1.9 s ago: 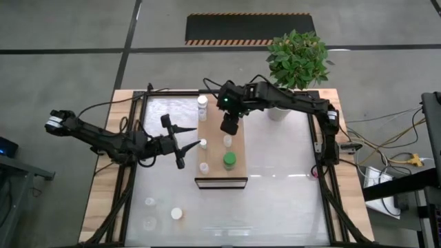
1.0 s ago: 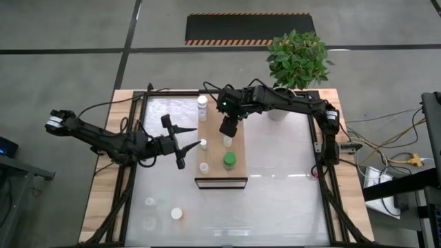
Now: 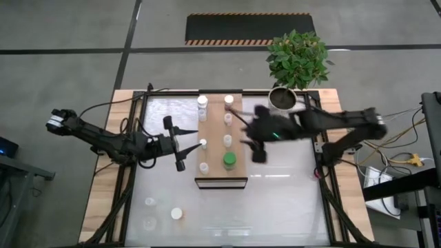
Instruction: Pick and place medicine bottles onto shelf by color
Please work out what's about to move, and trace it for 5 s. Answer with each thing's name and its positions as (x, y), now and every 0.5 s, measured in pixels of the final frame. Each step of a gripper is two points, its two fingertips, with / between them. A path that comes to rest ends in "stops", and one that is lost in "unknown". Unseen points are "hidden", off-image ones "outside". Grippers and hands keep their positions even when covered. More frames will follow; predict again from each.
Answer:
amber bottle with white cap: (177, 214) hidden hidden hidden hidden hidden hidden (163, 238) (177, 192) (186, 159) (193, 134)
robot's left gripper: (198, 132)/(201, 143) (205, 155)/(207, 164) (177, 197)/(185, 201) (175, 212)/(184, 216) (170, 213)/(182, 220) (171, 213)/(182, 219) (171, 221)/(178, 226) (162, 231)/(167, 239) (172, 187)/(174, 196) (183, 142)/(185, 152) (191, 119)/(192, 128)
robot's right gripper: (239, 138)/(240, 129) (261, 165)/(259, 156) (266, 165)/(264, 156) (266, 165)/(264, 157) (266, 167)/(264, 158) (266, 167)/(264, 158) stops

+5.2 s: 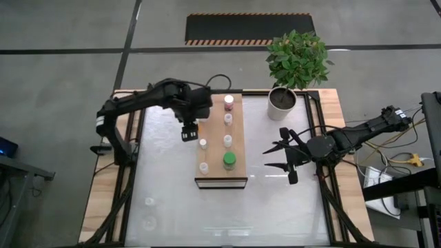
robot's left gripper: (194, 121)/(195, 129) (199, 123)/(199, 131) (202, 123)/(202, 132) (203, 122)/(203, 133) (203, 120)/(203, 131) (212, 141)/(210, 155) (192, 175)/(195, 187) (161, 192)/(170, 201) (152, 196)/(163, 203) (153, 196)/(163, 203) (146, 199)/(157, 206)
robot's right gripper: (264, 164)/(262, 155) (264, 164)/(262, 155) (264, 163)/(262, 154) (264, 163)/(262, 154) (264, 163)/(262, 154) (262, 165)/(261, 156) (262, 167)/(261, 158) (264, 171)/(261, 162) (270, 173)/(267, 165) (276, 170)/(273, 162) (276, 170)/(273, 162)

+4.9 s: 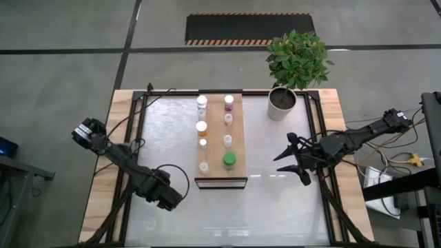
small white bottle: (151, 203) hidden hidden hidden hidden (200, 212) (214, 153) (215, 121) (217, 124) (217, 130) (217, 134)
robot's left gripper: (148, 199)/(159, 205) (143, 200)/(153, 207) (144, 204)/(154, 211) (147, 205)/(152, 209) (160, 222)/(164, 225) (192, 211)/(194, 215) (212, 142)/(212, 147) (207, 118)/(208, 124) (213, 119)/(213, 124) (214, 124)/(213, 129) (214, 129)/(213, 135)
robot's right gripper: (276, 170)/(273, 162) (276, 170)/(273, 162) (276, 170)/(273, 162) (276, 170)/(273, 162) (276, 169)/(273, 161) (276, 169)/(274, 160) (277, 167)/(274, 158) (277, 166)/(275, 157) (276, 161)/(274, 152) stops

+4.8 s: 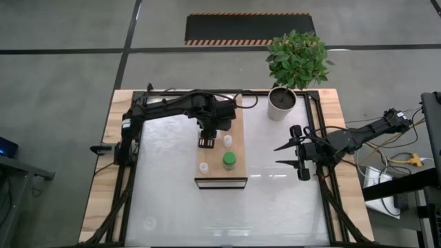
robot's left gripper: (214, 129)/(213, 134) (215, 129)/(214, 135) (215, 129)/(214, 136) (213, 129)/(212, 137) (197, 168)/(196, 171) (172, 157)/(172, 157) (167, 156)/(167, 156) (171, 158)/(171, 158) (173, 160)/(173, 160) (175, 161)/(175, 161) (176, 162)/(176, 162)
robot's right gripper: (275, 161)/(273, 152) (275, 161)/(273, 151) (275, 161)/(273, 152) (274, 161)/(273, 152) (283, 158)/(282, 148) (286, 151)/(287, 143) (281, 146)/(281, 142) (281, 145)/(281, 142) (277, 147)/(277, 144) (276, 142)/(276, 139) (276, 142)/(276, 139)

